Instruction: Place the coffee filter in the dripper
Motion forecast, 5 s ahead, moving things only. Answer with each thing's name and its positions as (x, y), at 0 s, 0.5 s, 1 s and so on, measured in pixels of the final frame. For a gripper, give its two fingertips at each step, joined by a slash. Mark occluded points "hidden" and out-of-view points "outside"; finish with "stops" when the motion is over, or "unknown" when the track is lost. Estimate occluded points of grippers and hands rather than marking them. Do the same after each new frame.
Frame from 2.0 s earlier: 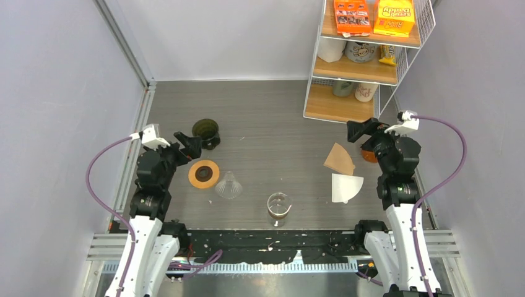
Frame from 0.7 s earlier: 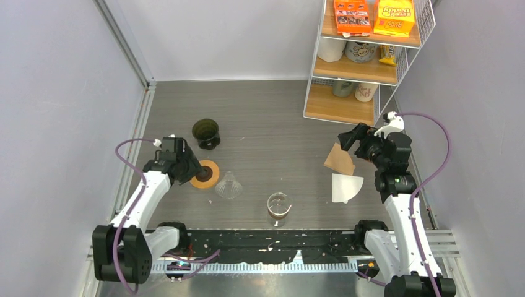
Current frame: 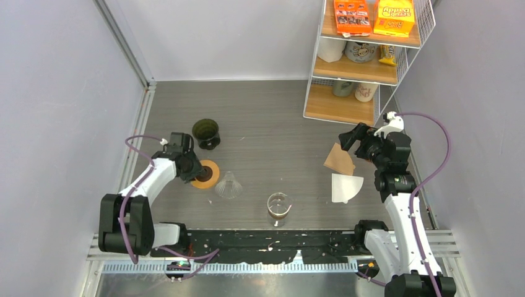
wooden dripper ring: (203, 174) (203, 174) (201, 172) (195, 164) (221, 146) (262, 149) (269, 168) (270, 171) (272, 174) (274, 169) (278, 148)
robot's left gripper: (195, 178)/(202, 173) (196, 175)/(201, 173) (196, 172)/(196, 172) (184, 165)/(184, 165) (216, 144)/(216, 144) (258, 145)/(258, 145) (266, 163)/(267, 163) (269, 166)/(269, 166) (271, 168)/(271, 168) (265, 153)/(272, 170) (202, 124)/(230, 130)
robot's right gripper: (341, 135)/(361, 141) (340, 137)/(361, 143) (341, 137)/(361, 143) (332, 138)/(350, 141) (323, 138)/(338, 135) (308, 158)/(312, 129) (295, 175)/(281, 151) (289, 181)/(277, 166) (281, 176)/(278, 171) (282, 174)/(280, 171) (285, 157)/(284, 153)

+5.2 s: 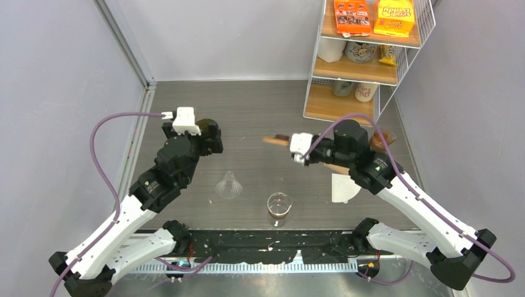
wooden dripper ring: (279, 141) (344, 113) (378, 123) (384, 130) stops
robot's left gripper: (191, 128)/(220, 128) (186, 131)/(214, 127) (191, 133)/(219, 130) (195, 133)/(222, 131) (195, 132)/(222, 131) (196, 132)/(223, 131) (196, 132)/(223, 131) (196, 132)/(223, 131) (197, 133)/(224, 132) (204, 134)/(230, 135) (203, 171)/(226, 170)
robot's right gripper: (289, 144)/(290, 140) (357, 109)/(360, 109) (386, 128)/(387, 130) (391, 129)/(392, 131) (388, 131)/(389, 134) (387, 131)/(389, 136) (387, 132)/(391, 142) (389, 131)/(397, 148) (397, 129)/(411, 148) (350, 121)/(372, 125) (324, 135)/(341, 137)

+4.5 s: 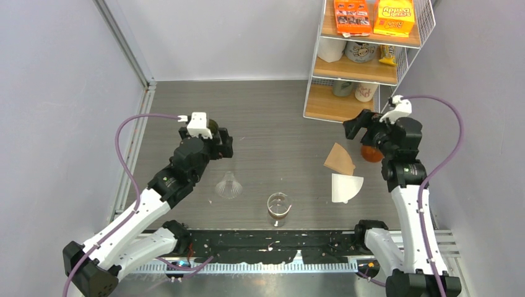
clear glass cone dripper: (229, 186) (229, 186) (229, 186) (229, 186) (230, 178) (244, 165) (258, 156) (270, 159) (274, 158) (289, 146) (335, 123)
robot's left gripper: (206, 136)/(231, 137) (202, 175)/(226, 174) (209, 190)/(229, 190) (217, 186)/(229, 187) (221, 182)/(222, 182) (226, 172)/(227, 172) (249, 161)/(249, 161) (261, 163)/(262, 163) (265, 162)/(265, 162) (255, 156)/(275, 159) (224, 132)/(248, 133)
robot's right gripper: (346, 122)/(368, 126) (323, 134)/(341, 136) (324, 132)/(341, 133) (322, 134)/(339, 135) (322, 135)/(338, 135) (317, 140)/(334, 137) (282, 150)/(298, 139) (273, 155)/(288, 144) (278, 153)/(281, 152) (286, 149)/(287, 148) (339, 124)/(341, 124)

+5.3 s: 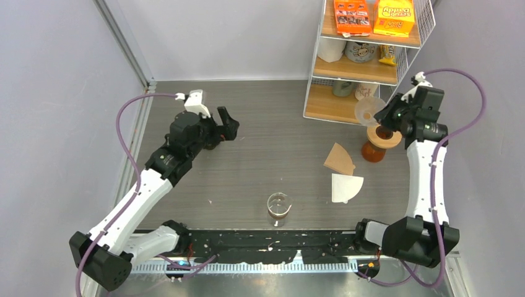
clear glass cone dripper: (371, 111) (379, 115) (385, 119) (389, 121) (390, 121) stops
robot's left gripper: (214, 124)/(238, 122) (205, 127)/(228, 127) (204, 126)/(227, 127) (206, 127)/(228, 127) (205, 127)/(227, 127) (203, 127)/(225, 127) (201, 127)/(223, 126) (199, 127)/(222, 126) (201, 128)/(223, 126) stops
robot's right gripper: (375, 116)/(377, 117) (396, 123)/(397, 124) (394, 127)/(396, 128) (394, 129)/(395, 130) (395, 133)/(397, 134) stops

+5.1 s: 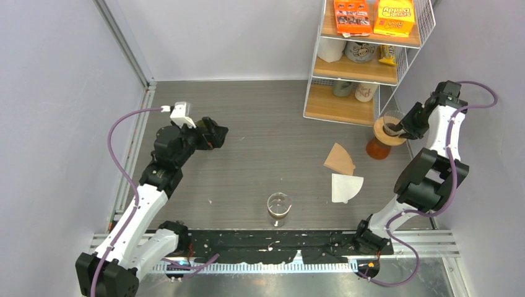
robot's left gripper: (205, 128)/(226, 127) (206, 128)/(227, 127) (204, 127)/(225, 126) (203, 127)/(225, 126) (210, 131)/(229, 129) (213, 131)/(232, 129) (217, 131)/(235, 130) (216, 131)/(234, 129) (215, 130)/(233, 129) stops
robot's right gripper: (395, 132)/(400, 137) (396, 132)/(404, 139) (405, 117)/(427, 135) (407, 97)/(432, 112) (354, 124)/(375, 132) (339, 176)/(362, 186) (345, 184)/(365, 196) (348, 185)/(364, 195) (350, 183)/(358, 189) (351, 183)/(356, 186) (353, 182)/(354, 182)

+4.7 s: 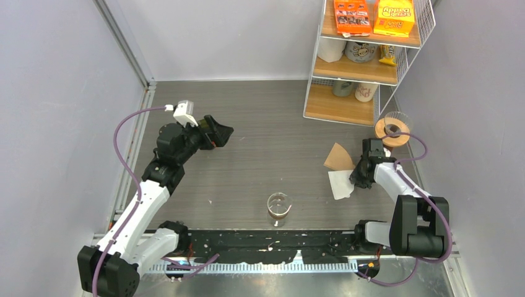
white paper coffee filter: (343, 184) (342, 183) (329, 169) (311, 159) (302, 158) (298, 159) (290, 159) (283, 157) (280, 152) stops
robot's left gripper: (212, 130)/(231, 128) (211, 130)/(231, 129) (254, 138)/(269, 144) (289, 153)/(302, 162) (299, 156)/(300, 157) (297, 158)/(297, 158) (288, 162)/(288, 162) (279, 158)/(279, 158) stops
robot's right gripper: (352, 183)/(355, 185) (356, 180)/(356, 180) (337, 160)/(337, 160) (318, 152)/(319, 152) (310, 151)/(311, 151) (312, 155)/(330, 156) (300, 164)/(320, 158) (299, 167)/(317, 160) (291, 166)/(304, 159) stops

